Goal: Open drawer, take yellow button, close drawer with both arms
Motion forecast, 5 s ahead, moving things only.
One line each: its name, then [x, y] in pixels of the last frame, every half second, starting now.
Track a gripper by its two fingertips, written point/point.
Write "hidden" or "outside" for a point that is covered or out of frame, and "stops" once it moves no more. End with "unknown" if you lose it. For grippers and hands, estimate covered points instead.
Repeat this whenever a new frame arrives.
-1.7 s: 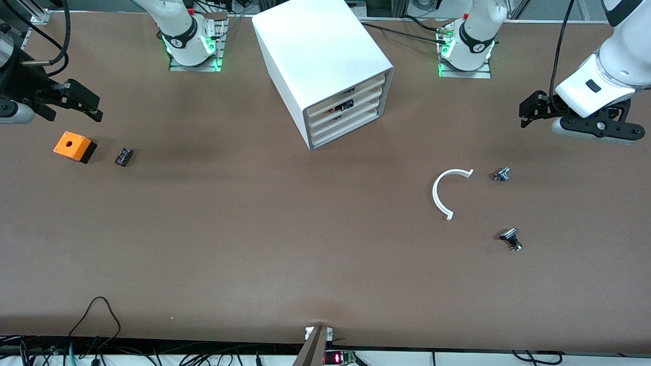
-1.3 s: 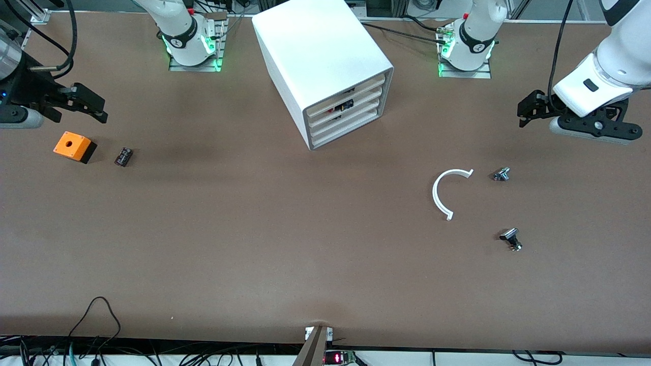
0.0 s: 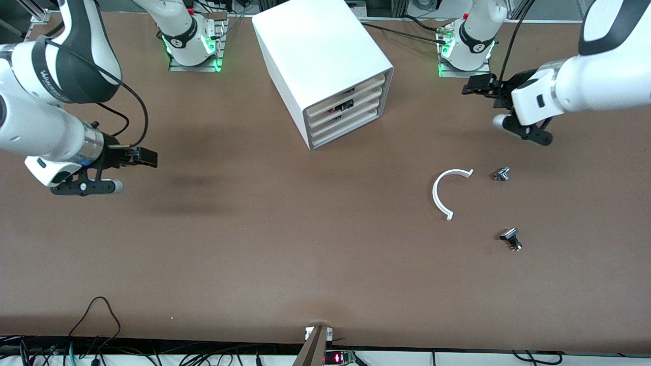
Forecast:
white drawer: [333, 64] [333, 64] [333, 64] [333, 64] [333, 64] [333, 64] [333, 64] [334, 66] [341, 82] [346, 92] [351, 102]
yellow button with black body: hidden hidden hidden hidden hidden hidden hidden hidden [343, 101] [349, 111] [354, 121]
robot's left gripper: [463, 90]/[491, 103] [432, 91]/[448, 108] [408, 97]/[414, 114] [390, 90]/[393, 106] [379, 88]/[382, 104] [368, 79]/[370, 91] [367, 82]/[369, 90] [366, 86]/[367, 89] [372, 102]/[373, 105] [387, 124]/[387, 127] [390, 130]/[391, 135]
robot's right gripper: [120, 165]/[154, 164] [143, 176]/[175, 178] [167, 181]/[196, 187] [190, 178]/[218, 189] [216, 179]/[242, 195] [237, 181]/[261, 200] [253, 182]/[275, 204] [263, 181]/[284, 205] [286, 167]/[305, 193] [308, 152]/[325, 179] [346, 127]/[363, 153]

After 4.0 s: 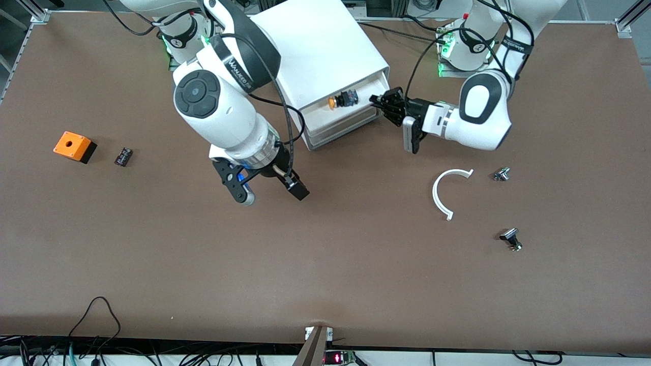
white drawer: [341, 81] [345, 91] [350, 101] [355, 112] stops
yellow button with black body: [343, 100] [348, 110] [354, 120] [359, 130] [359, 130] [360, 130] [347, 135] [325, 143] [271, 166] [210, 193] [169, 207]
robot's left gripper: [370, 98]/[371, 102] [386, 123]/[387, 126] [390, 130]/[390, 134] [416, 122]/[416, 139] [433, 109]/[433, 128] [434, 109]/[434, 127] [433, 109]/[433, 128] [431, 107]/[434, 126] [421, 103]/[435, 120] [407, 103]/[435, 117] [430, 123]/[468, 130]
robot's right gripper: [284, 168]/[304, 194] [304, 155]/[322, 181] [344, 128]/[361, 154] [360, 124]/[375, 150] [364, 117]/[379, 141] [361, 116]/[373, 134] [363, 121]/[370, 132] [337, 130]/[347, 141] [276, 153]/[288, 160] [206, 180]/[220, 184] [164, 196]/[178, 198]

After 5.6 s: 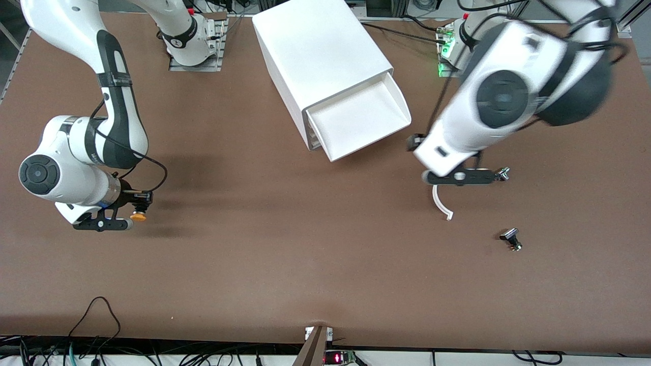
white drawer: [355, 112] [355, 112] [355, 112] [351, 103] [341, 83] [336, 71] [334, 67] stops
yellow button with black body: [139, 209] [149, 210] [155, 210] stops
robot's left gripper: [419, 148]/[457, 147] [372, 162]/[404, 155] [364, 159]/[393, 150] [356, 149]/[383, 139] [344, 128]/[370, 117] [340, 115]/[367, 105] [340, 109]/[366, 99] [370, 123]/[401, 112] [426, 147]/[461, 144] [505, 150]/[544, 157] [526, 144]/[568, 153]
robot's right gripper: [135, 200]/[148, 200] [145, 202]/[157, 202] [149, 204]/[160, 204] [140, 208]/[167, 209] [130, 210]/[159, 209] [118, 199]/[151, 198] [104, 171]/[140, 171] [92, 135]/[131, 138] [75, 126]/[114, 130] [69, 121]/[109, 124] [73, 119]/[113, 122]

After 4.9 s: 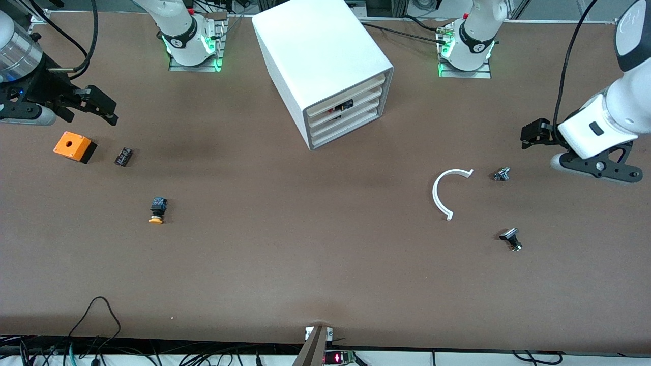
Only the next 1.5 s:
robot's left gripper: [524, 145]/[566, 154] [534, 126]/[576, 134] [541, 126]/[581, 134] [539, 123]/[580, 131]

